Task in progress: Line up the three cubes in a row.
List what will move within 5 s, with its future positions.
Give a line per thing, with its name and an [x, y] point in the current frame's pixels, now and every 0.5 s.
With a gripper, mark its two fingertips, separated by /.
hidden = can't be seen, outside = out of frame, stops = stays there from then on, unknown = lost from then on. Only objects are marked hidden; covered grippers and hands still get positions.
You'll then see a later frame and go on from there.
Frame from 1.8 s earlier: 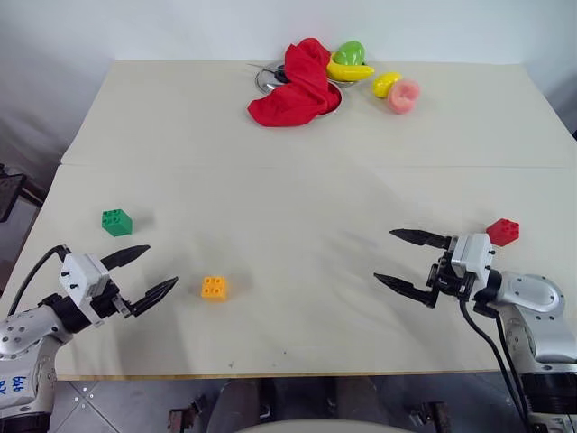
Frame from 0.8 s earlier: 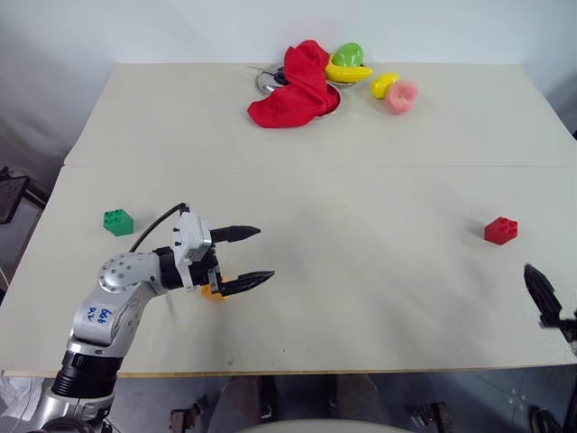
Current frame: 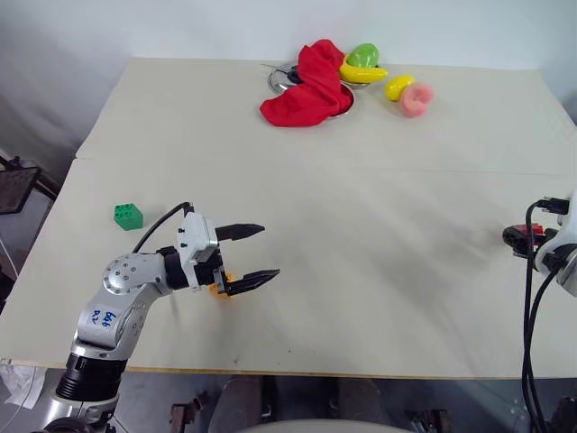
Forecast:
red toy block: [527, 236] [509, 223] [497, 215] [494, 213] [493, 212] [492, 212] hidden [482, 211] [473, 212] [458, 214] [444, 216]
left gripper: [266, 228]/[280, 271] [266, 226]/[282, 269] [265, 226]/[281, 267] [263, 223]/[279, 264] [263, 219]/[280, 260] [263, 218]/[280, 259] [262, 217]/[280, 258] [260, 218]/[278, 259] [260, 219]/[277, 260] [261, 220]/[276, 263] [262, 221]/[276, 265]
right gripper: [539, 226]/[504, 234] [526, 223]/[494, 226] [501, 217]/[462, 228] [523, 208]/[485, 213] [541, 211]/[502, 216] [522, 210]/[480, 214] [487, 209]/[447, 215] [481, 200]/[452, 208] [477, 197]/[457, 207] [458, 202]/[441, 215] [439, 207]/[425, 222]

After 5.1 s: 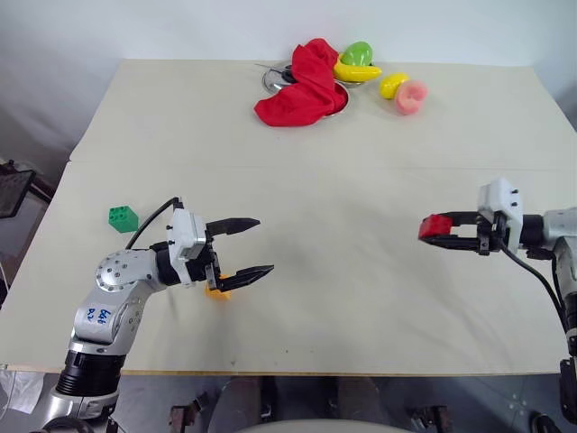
red toy block: [435, 227] [399, 236] [386, 237] [393, 241] [394, 241] [393, 241] [400, 243] [392, 240] [398, 242] stops
green toy block: [123, 219] [123, 219] hidden [127, 216] [126, 217] [125, 217] [155, 188] [327, 219] [344, 241] [351, 237] [346, 236]
orange toy block: [216, 288] [216, 288] [212, 290] [219, 285] [220, 285] [219, 286] [225, 283] [219, 286] [224, 283] stops
left gripper: [261, 222]/[275, 266] [261, 226]/[273, 270] [214, 206]/[234, 247] [48, 275]/[92, 280] [62, 243]/[107, 241] [109, 218]/[152, 213] [147, 191]/[166, 196] [324, 210]/[324, 232] [341, 234]/[340, 249] [346, 229]/[347, 246] [319, 195]/[318, 233]
right gripper: [431, 216]/[418, 238] [390, 227]/[386, 247] [384, 201]/[383, 240] [368, 222]/[366, 273] [374, 236]/[371, 288] [383, 240]/[379, 291] [412, 255]/[403, 304] [470, 272]/[452, 317] [464, 265]/[441, 312] [467, 268]/[443, 313] [448, 251]/[427, 297]

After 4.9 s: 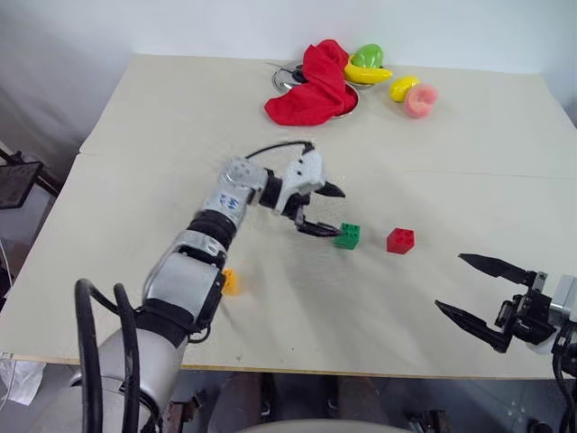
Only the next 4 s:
orange toy block: [225, 281] [218, 286] [223, 282] [236, 273] [271, 248] [297, 230] [292, 229] stops
left gripper: [345, 196]/[343, 234] [212, 190]/[215, 233] [186, 240]/[195, 282] [219, 248]/[226, 286] [263, 231]/[267, 259] [297, 220]/[298, 239] [292, 220]/[293, 238] [285, 208]/[284, 239] [179, 239]/[185, 273]
right gripper: [458, 255]/[435, 300] [408, 235]/[395, 284] [387, 260]/[387, 314] [395, 273]/[396, 328] [414, 275]/[409, 328] [434, 277]/[423, 327] [468, 277]/[450, 323] [478, 272]/[453, 316] [476, 280]/[453, 325]

